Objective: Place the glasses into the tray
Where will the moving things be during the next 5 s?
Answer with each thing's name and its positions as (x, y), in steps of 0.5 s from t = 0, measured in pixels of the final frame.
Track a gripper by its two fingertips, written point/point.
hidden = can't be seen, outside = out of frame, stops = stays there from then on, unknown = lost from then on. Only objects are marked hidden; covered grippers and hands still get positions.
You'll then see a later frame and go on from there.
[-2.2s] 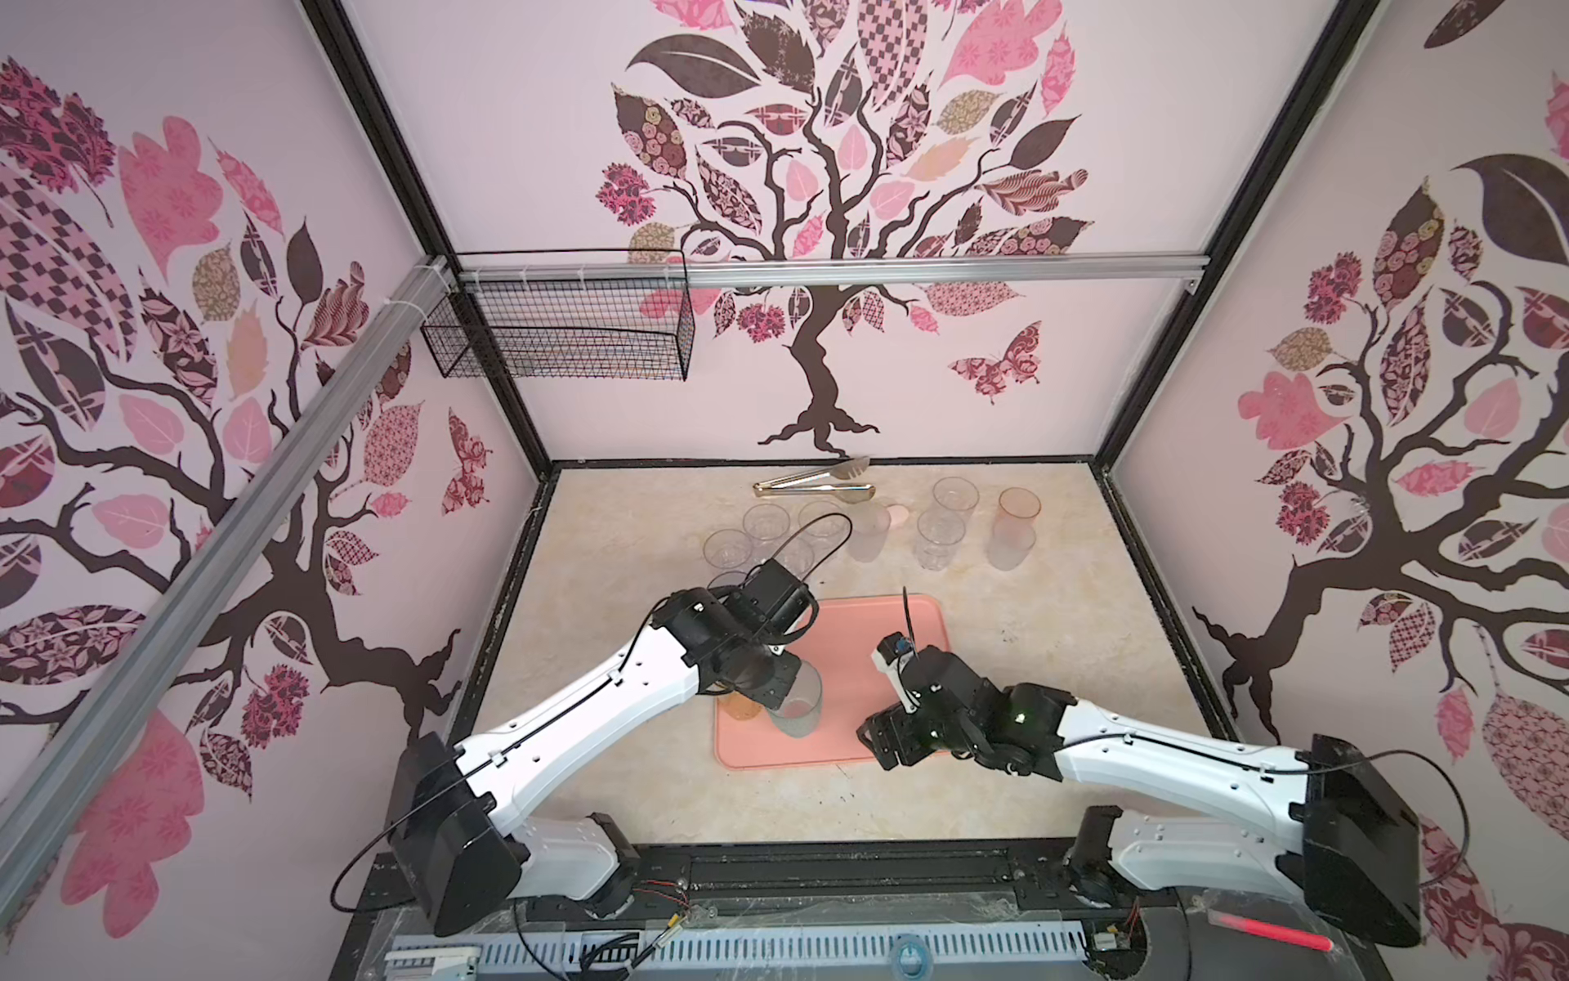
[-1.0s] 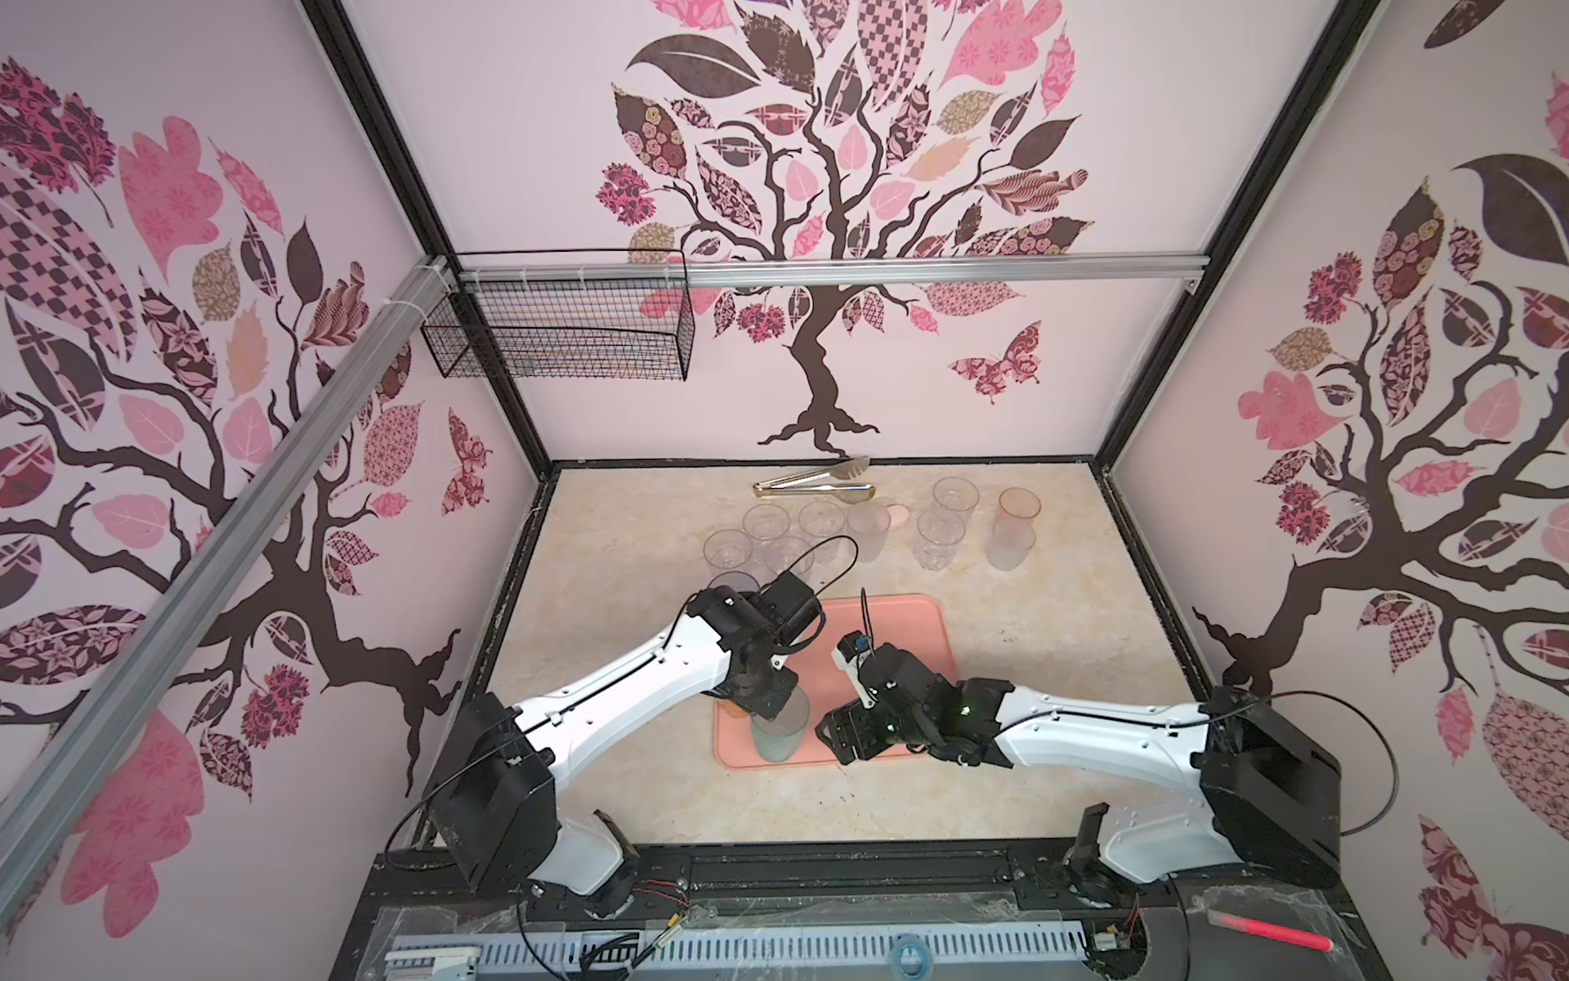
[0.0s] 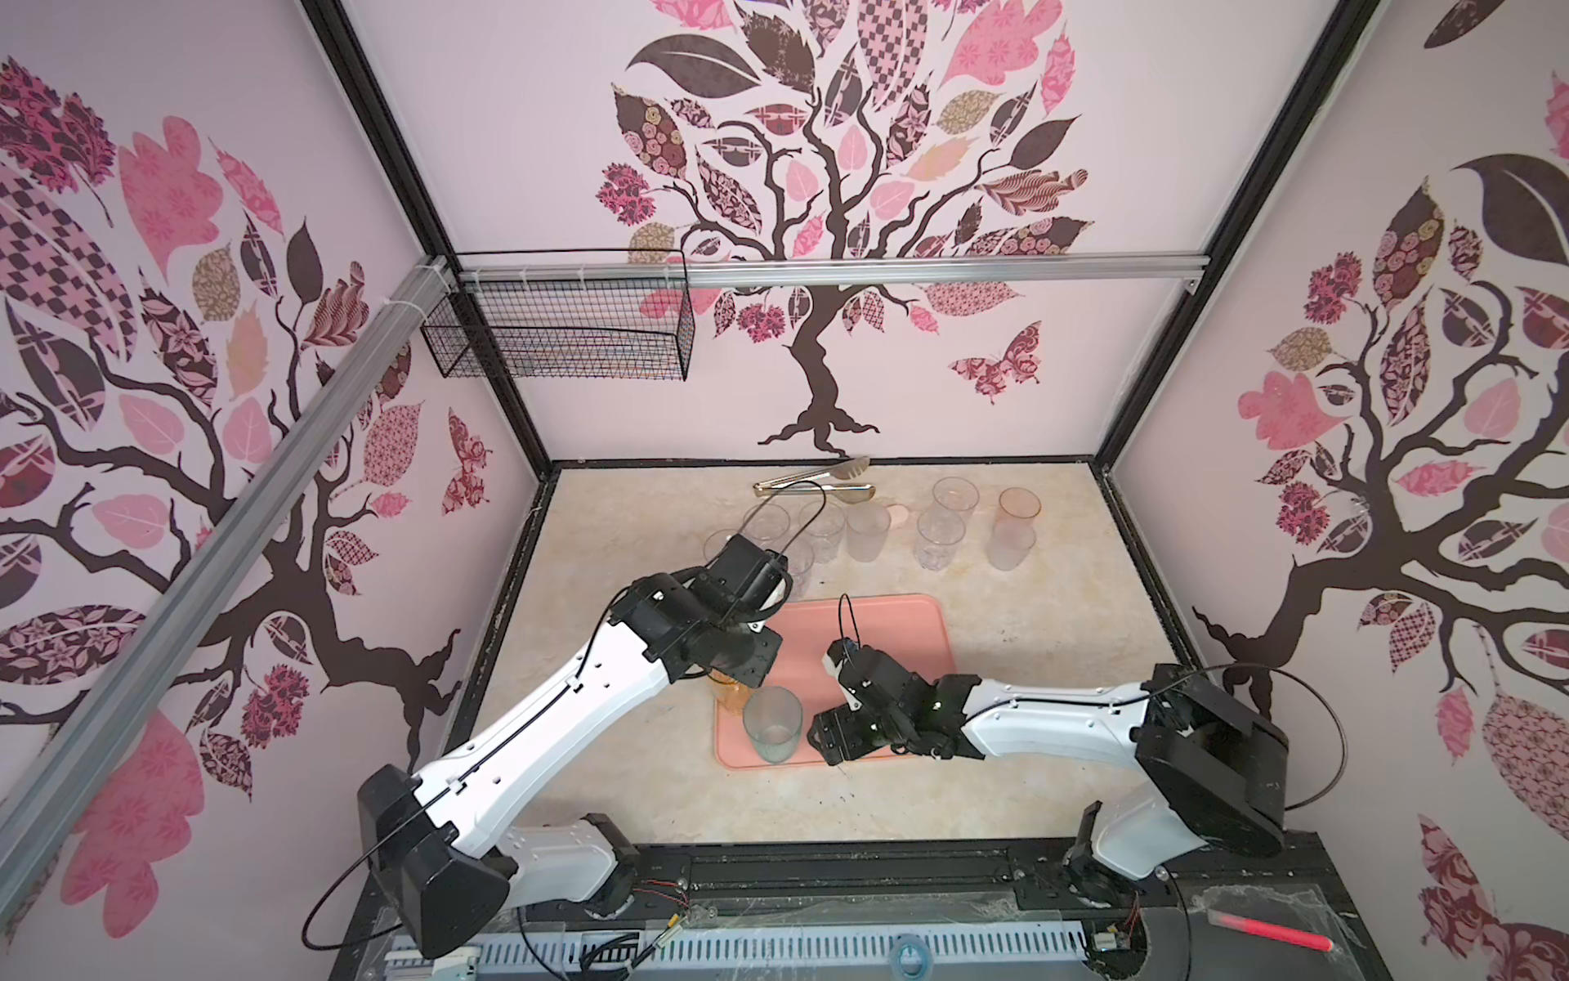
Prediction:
green frosted glass: (772, 723) (759, 723) (746, 724) (735, 726) stops
robot's left gripper: (744, 645)/(762, 655) (689, 586)/(718, 592) (687, 580)/(717, 585) (681, 581)/(712, 586) (626, 562)/(680, 561) (635, 571)/(679, 566) (639, 592)/(683, 583) stops
robot's right gripper: (809, 740)/(850, 723) (787, 752)/(828, 733) (769, 755)/(810, 735) (761, 755)/(802, 735) (787, 693)/(831, 673) (896, 546)/(933, 552) (952, 521)/(973, 530) (953, 527)/(966, 532) (956, 532)/(967, 536) (959, 537)/(963, 538) (968, 536)/(972, 537)

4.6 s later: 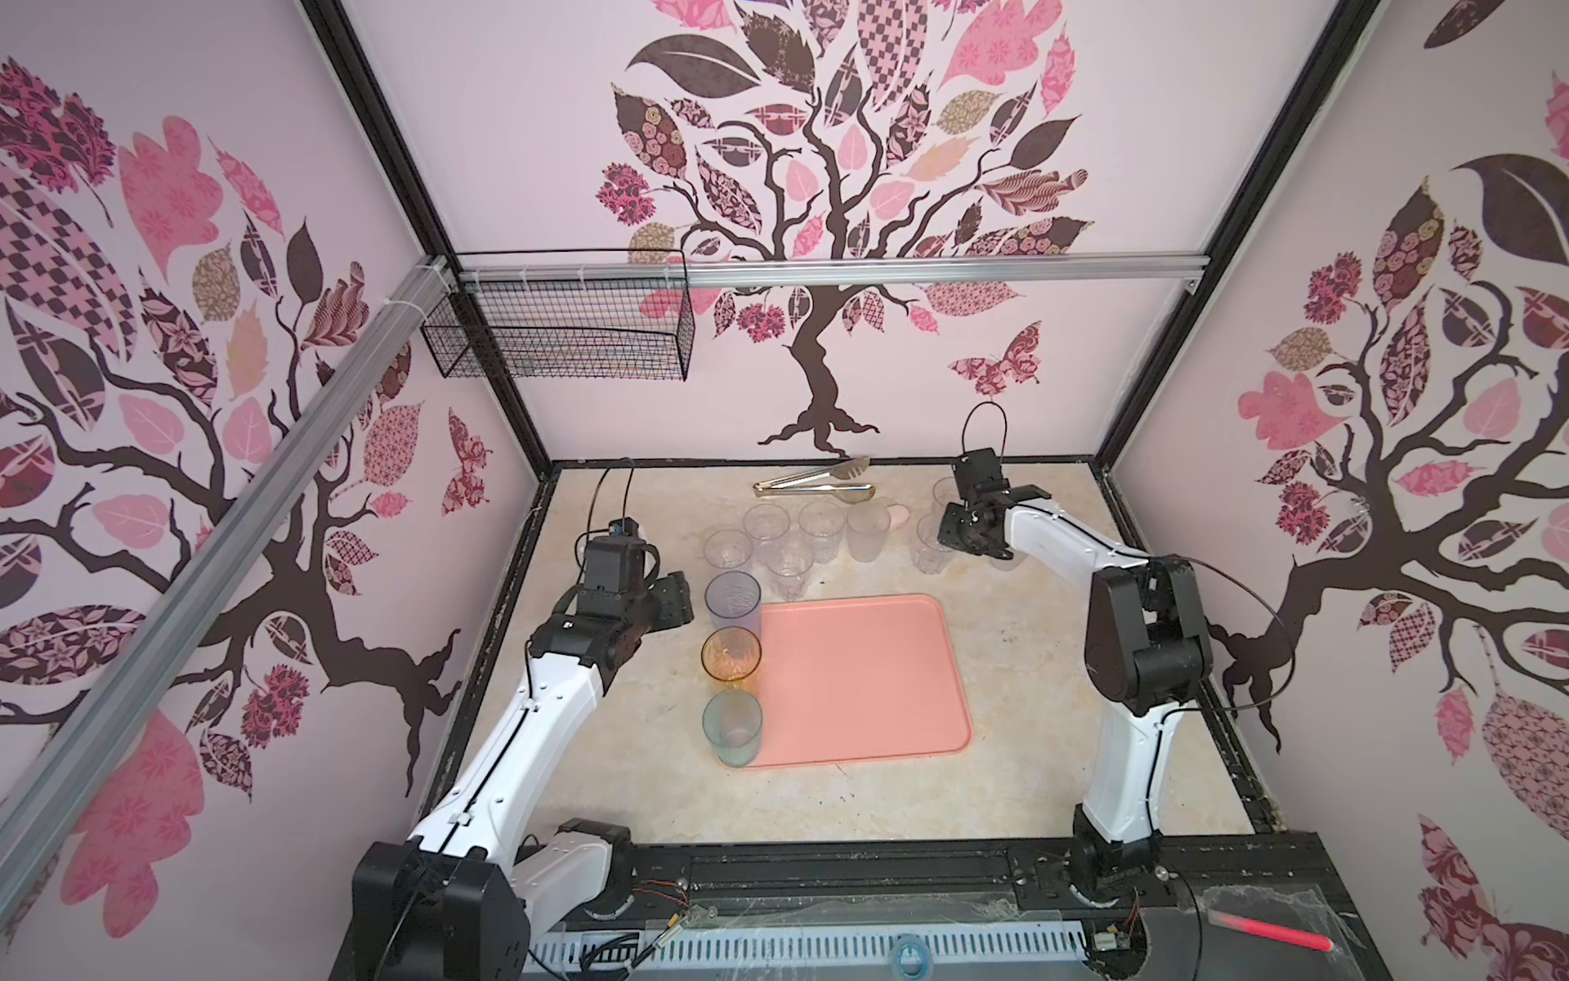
clear glass: (932, 542) (941, 540) (838, 620) (804, 625) (792, 623) stops
robot's left gripper: (643, 596)/(686, 588) (644, 597)/(686, 589) (642, 599)/(685, 590) (641, 601)/(684, 592) (641, 601)/(684, 592) (641, 601)/(684, 592) (643, 586)/(685, 580) (699, 570)/(743, 581) (696, 567)/(741, 577) (686, 571)/(731, 577) (678, 576)/(723, 581)
robot's right gripper: (960, 538)/(963, 539) (965, 534)/(968, 535) (865, 593)/(868, 592) (817, 594)/(820, 594) (811, 598)/(814, 597) (805, 600)/(817, 595) (837, 540)/(861, 538) (816, 531)/(840, 534) (798, 546)/(816, 547) (806, 549)/(809, 550) (823, 519)/(826, 519)

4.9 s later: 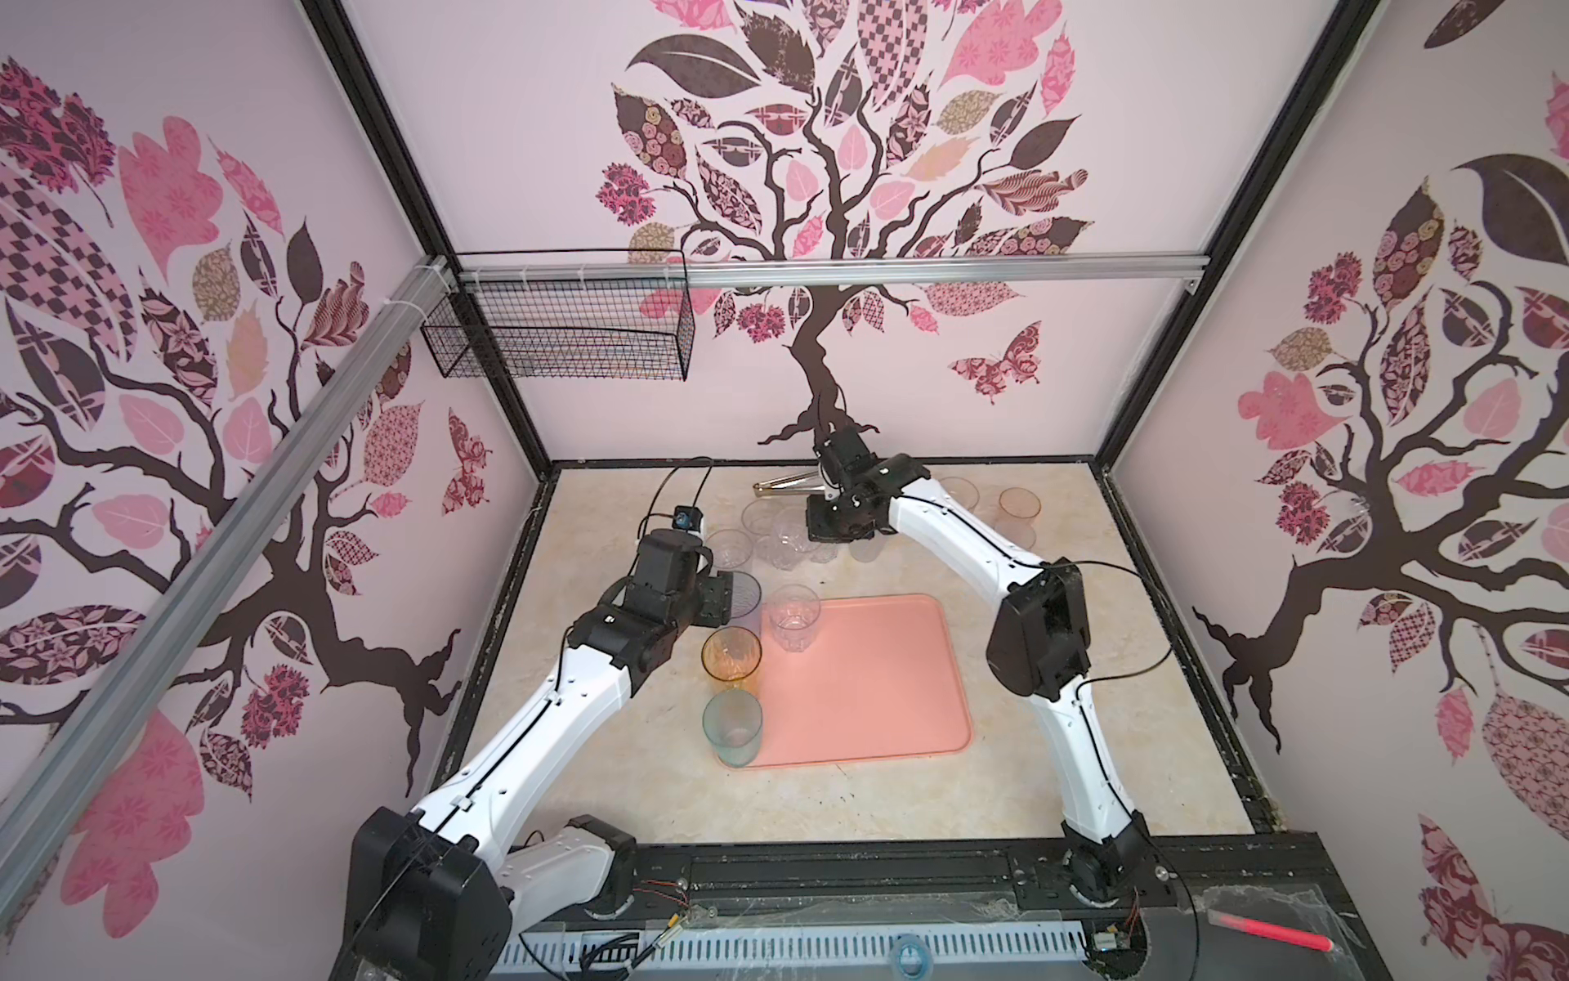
clear glass: (799, 547) (815, 606) (831, 665) (802, 677) stops
clear glass: (821, 532) (821, 532) (821, 532) (821, 532) (821, 532) (821, 532) (821, 532) (821, 532) (821, 532) (827, 524) (842, 505)
robot's left gripper: (681, 575)/(726, 581) (688, 585)/(734, 594) (677, 609)/(724, 615) (668, 612)/(715, 616) (667, 609)/(714, 613) (665, 607)/(712, 610) (662, 591)/(708, 588) stops
robot's right gripper: (814, 532)/(817, 532) (895, 553)/(898, 553) (858, 652)/(862, 650) (825, 660)/(828, 659) (811, 663)/(820, 660) (807, 633)/(833, 625) (809, 535)/(835, 534) (785, 523)/(808, 518) (795, 534)/(807, 530) (799, 533)/(802, 531) (808, 483)/(811, 482)

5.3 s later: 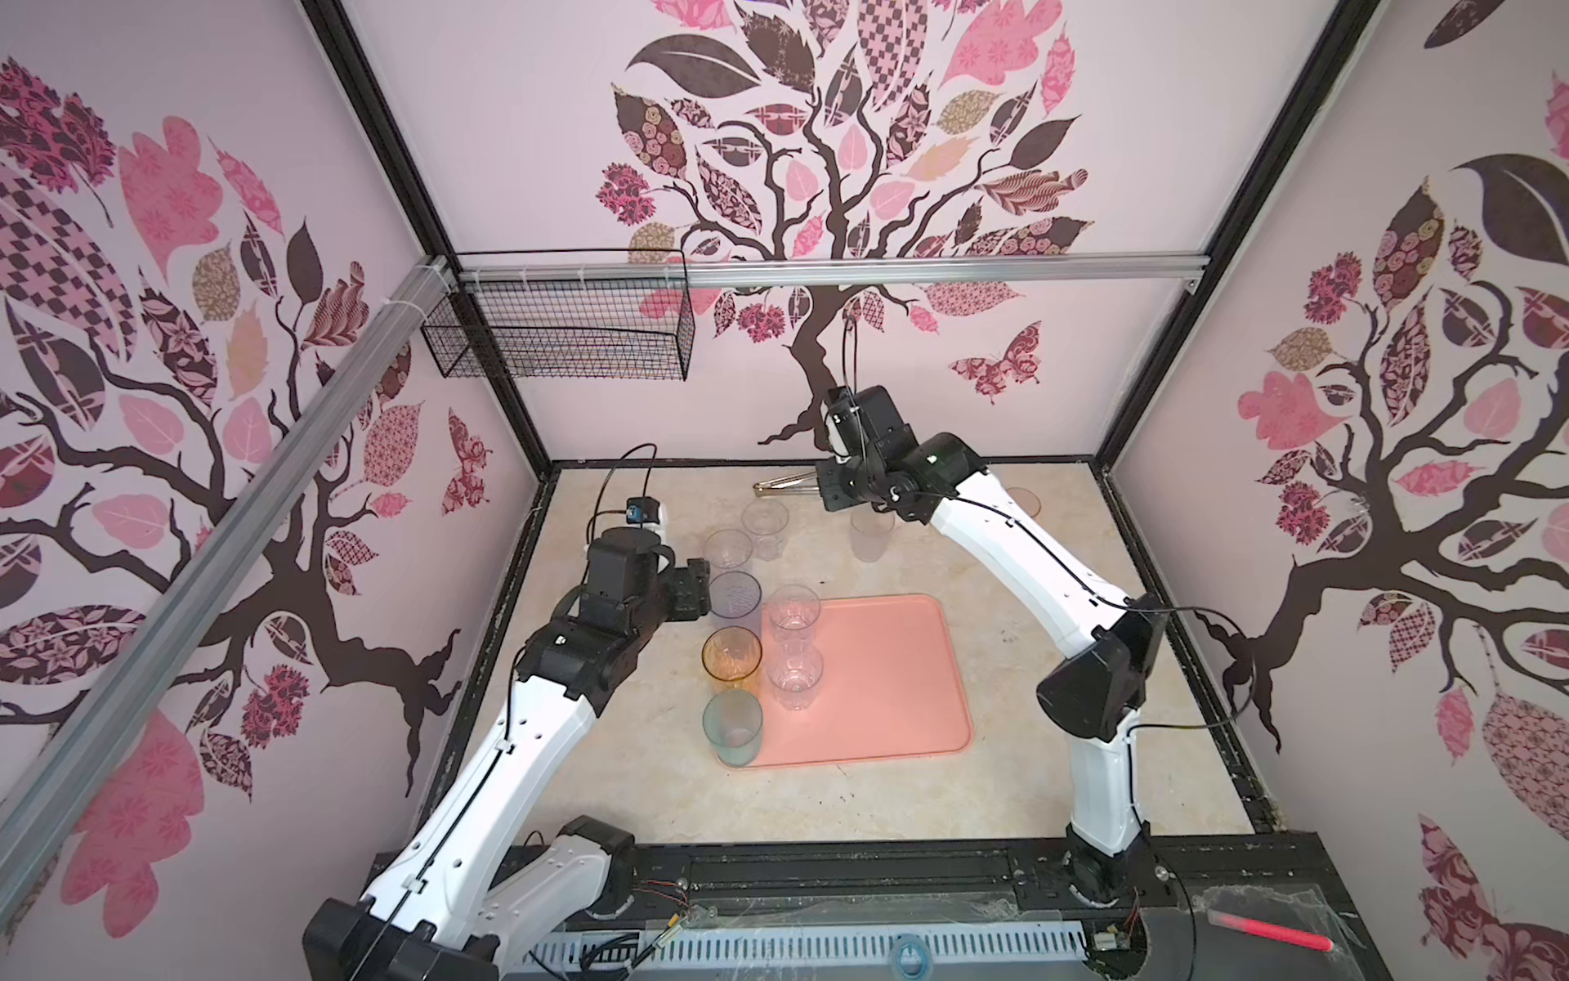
clear glass: (851, 493) (892, 594) hidden hidden hidden hidden hidden (794, 726) stops
robot's left gripper: (661, 569)/(708, 567) (668, 603)/(713, 602) (653, 627)/(698, 622) (642, 636)/(687, 627) (643, 635)/(688, 627) (643, 637)/(687, 629) (643, 637)/(688, 629) (646, 638)/(690, 631) (646, 639)/(690, 632) (641, 623)/(688, 617) (640, 603)/(688, 596)
robot's right gripper: (830, 478)/(834, 477) (874, 588)/(877, 586) (841, 719)/(845, 716) (795, 741)/(798, 738) (777, 745)/(780, 742) (768, 750)/(777, 740) (775, 719)/(795, 703) (818, 722)/(843, 712) (801, 728)/(824, 720) (830, 639)/(855, 633) (925, 507)/(951, 519)

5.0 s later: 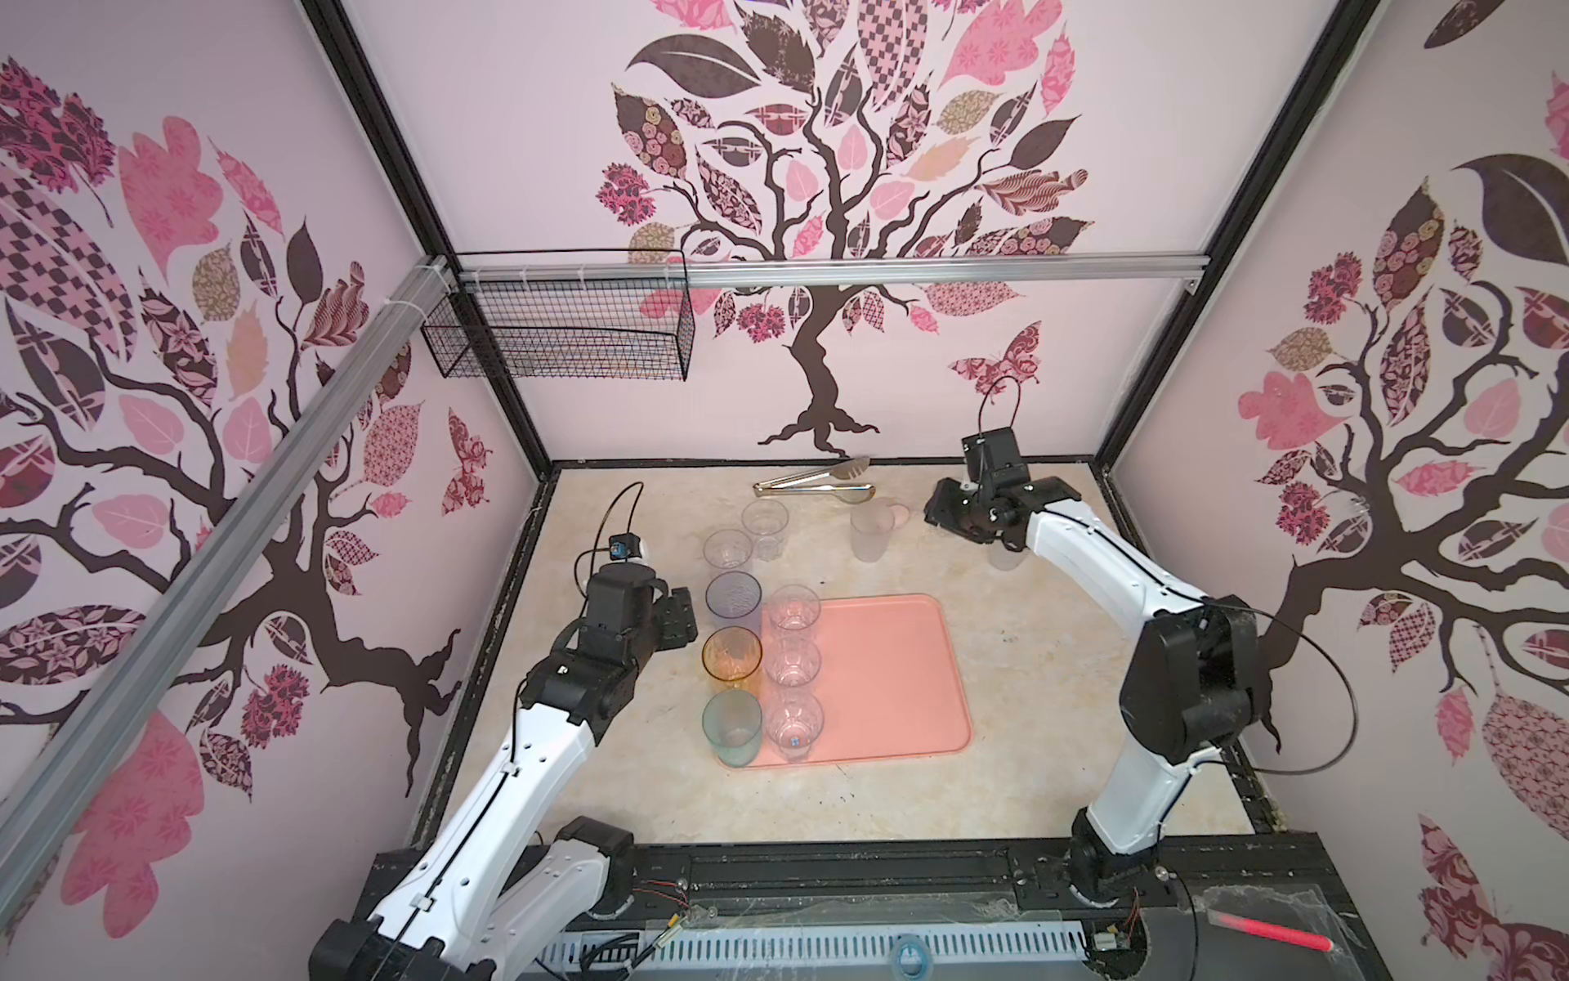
clear glass: (951, 508) (951, 508) (951, 508) (955, 504) (962, 501) (923, 553) (878, 596) (863, 608) (855, 614) stops
robot's right gripper: (925, 507)/(950, 519) (962, 471)/(985, 484) (956, 496)/(974, 506) (961, 507)/(965, 509) (974, 500)/(977, 502) (951, 563)/(955, 564) (890, 600)/(893, 599) (879, 613)/(883, 612) (872, 608)/(876, 607) (863, 613)/(879, 608) (859, 611)/(875, 607)

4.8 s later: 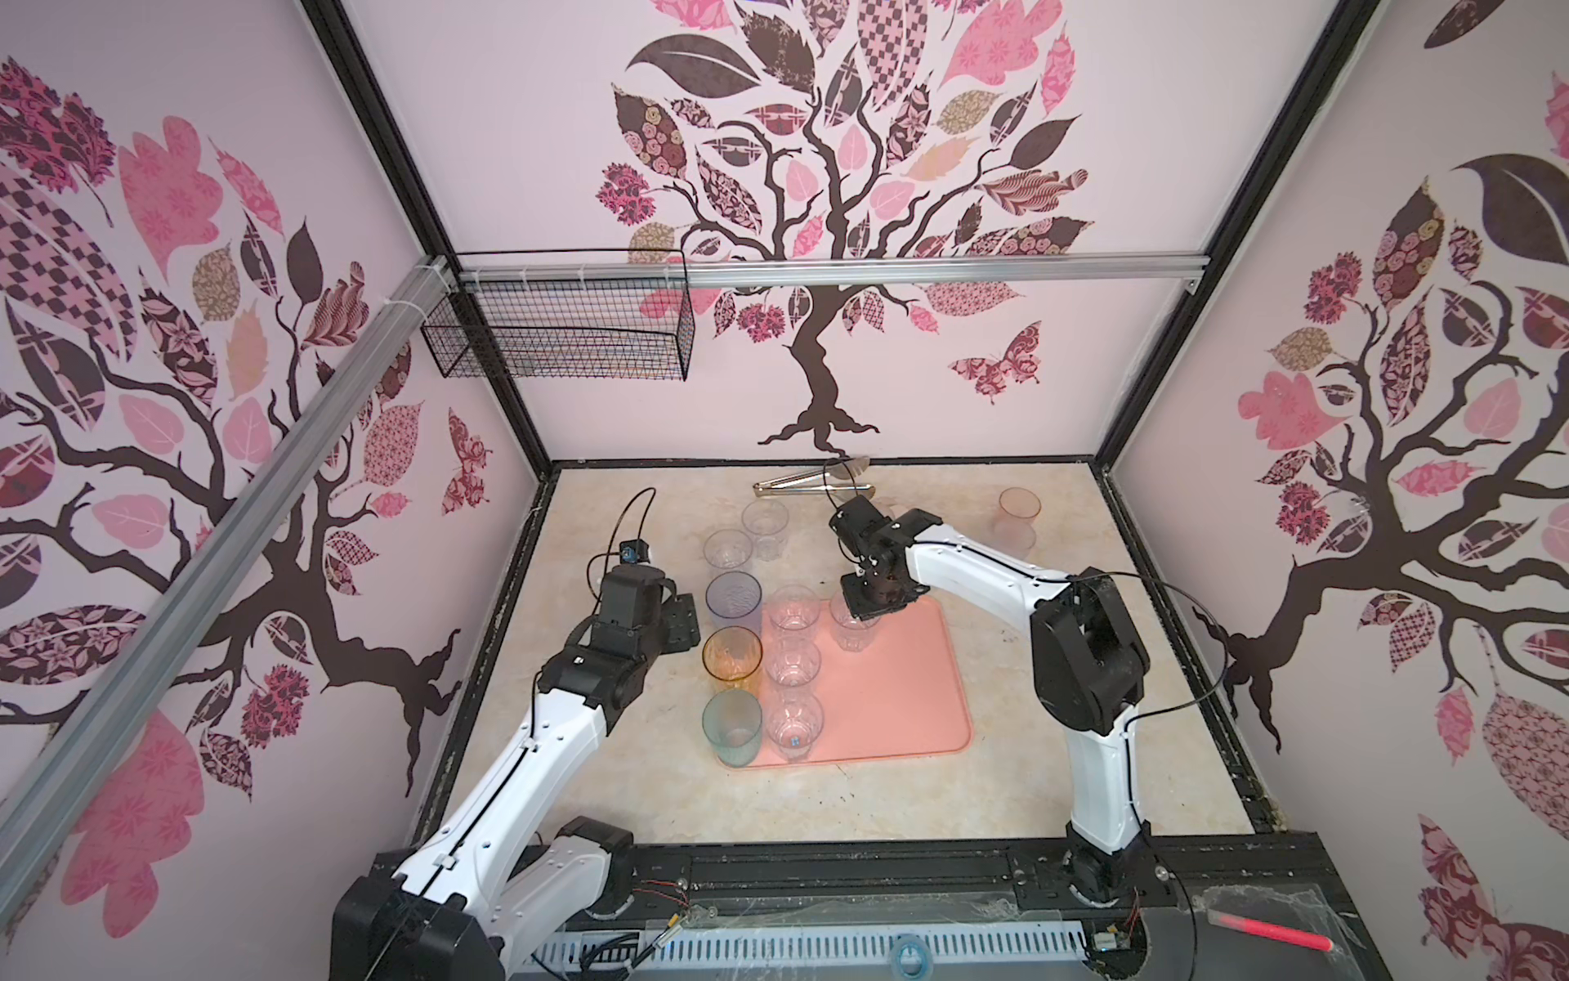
clear glass: (767, 530) (767, 530) (767, 530) (767, 530) (767, 530) (767, 530) (795, 535) (858, 554) (904, 623) (885, 658) (864, 666)
robot's left gripper: (644, 611)/(690, 605) (643, 610)/(689, 604) (647, 610)/(695, 604) (644, 620)/(692, 614) (643, 621)/(690, 615) (646, 621)/(693, 615) (644, 623)/(691, 617) (638, 614)/(686, 606) (683, 598)/(731, 601) (677, 596)/(727, 600) (668, 592)/(718, 593)
robot's right gripper: (859, 612)/(875, 608) (853, 598)/(872, 593) (857, 526)/(880, 528) (802, 496)/(827, 501) (767, 512)/(790, 516) (777, 531)/(783, 531) (784, 509)/(787, 510) (861, 529)/(865, 529) (931, 619)/(935, 618) (905, 659)/(910, 657) (882, 665)/(895, 661)

